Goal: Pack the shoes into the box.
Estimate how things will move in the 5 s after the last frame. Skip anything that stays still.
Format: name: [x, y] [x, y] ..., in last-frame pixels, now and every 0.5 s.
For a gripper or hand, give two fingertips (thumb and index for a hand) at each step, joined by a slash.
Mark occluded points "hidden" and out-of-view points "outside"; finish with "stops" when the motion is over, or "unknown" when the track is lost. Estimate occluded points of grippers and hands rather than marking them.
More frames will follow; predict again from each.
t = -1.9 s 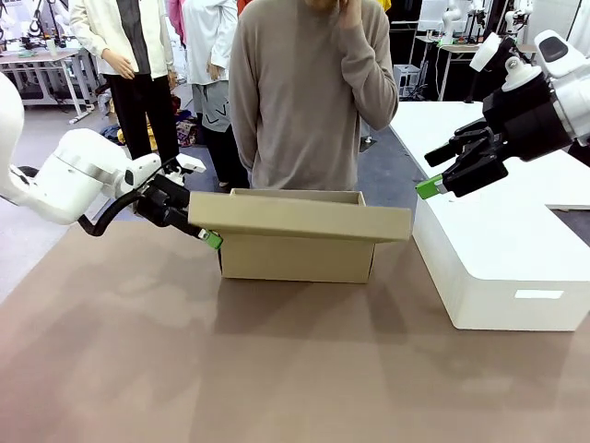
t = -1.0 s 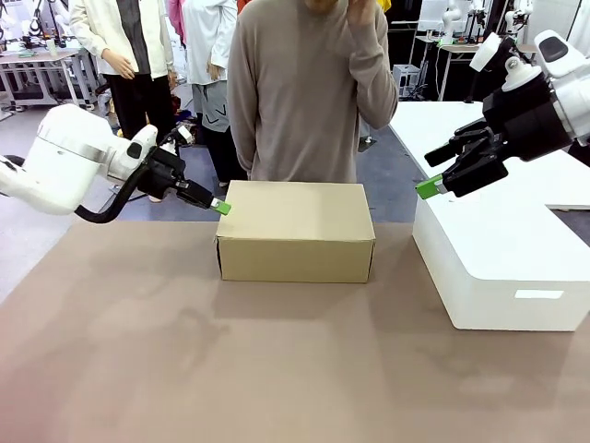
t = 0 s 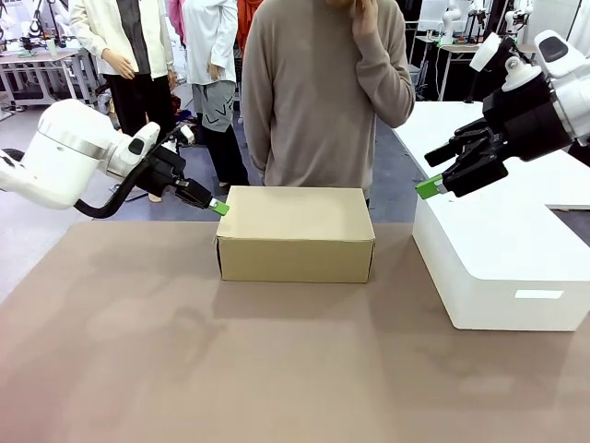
robot's left gripper: [227, 211]/[227, 211] [226, 210]/[226, 210] [199, 200]/[197, 199] [163, 212]/[154, 202] [165, 205]/[148, 189] [169, 199]/[154, 183] [172, 205]/[157, 189] [173, 199]/[157, 181] [156, 196]/[137, 177] stops
robot's right gripper: [427, 162]/[419, 191] [427, 162]/[420, 191] [410, 159]/[406, 186] [373, 134]/[367, 159] [342, 139]/[327, 163] [337, 148]/[319, 171] [336, 147]/[319, 168] [317, 165]/[307, 172] [304, 182]/[304, 182] [304, 197]/[303, 197] [304, 206]/[304, 206]

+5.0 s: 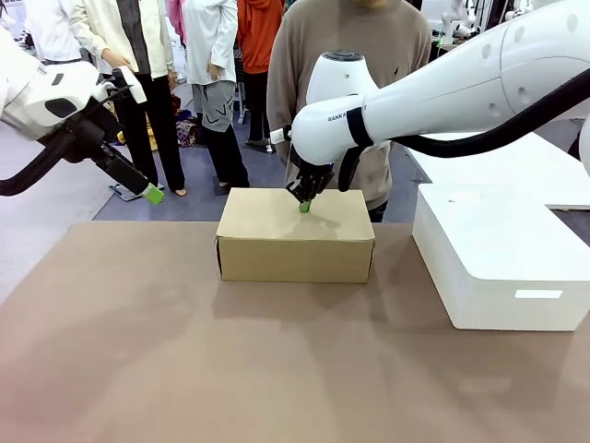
brown cardboard shoe box: [296, 235] [296, 235] [296, 235] [296, 235] [296, 235] [296, 234] [370, 148] [428, 106] [459, 132] [485, 152] [485, 152]
hand on the left: outside outside outside outside outside [227, 195]/[218, 223] [295, 121]/[306, 149] [336, 77]/[359, 104] outside outside outside
hand on the right: outside outside outside outside outside [365, 202]/[375, 228] outside outside outside [478, 180]/[485, 184] [437, 188]/[438, 192]
robot's right gripper: [304, 206]/[304, 206] [301, 185]/[300, 186] [305, 178]/[304, 178] [319, 181]/[318, 181] [365, 196]/[360, 200] [409, 213]/[391, 230] [427, 219]/[400, 246] stops

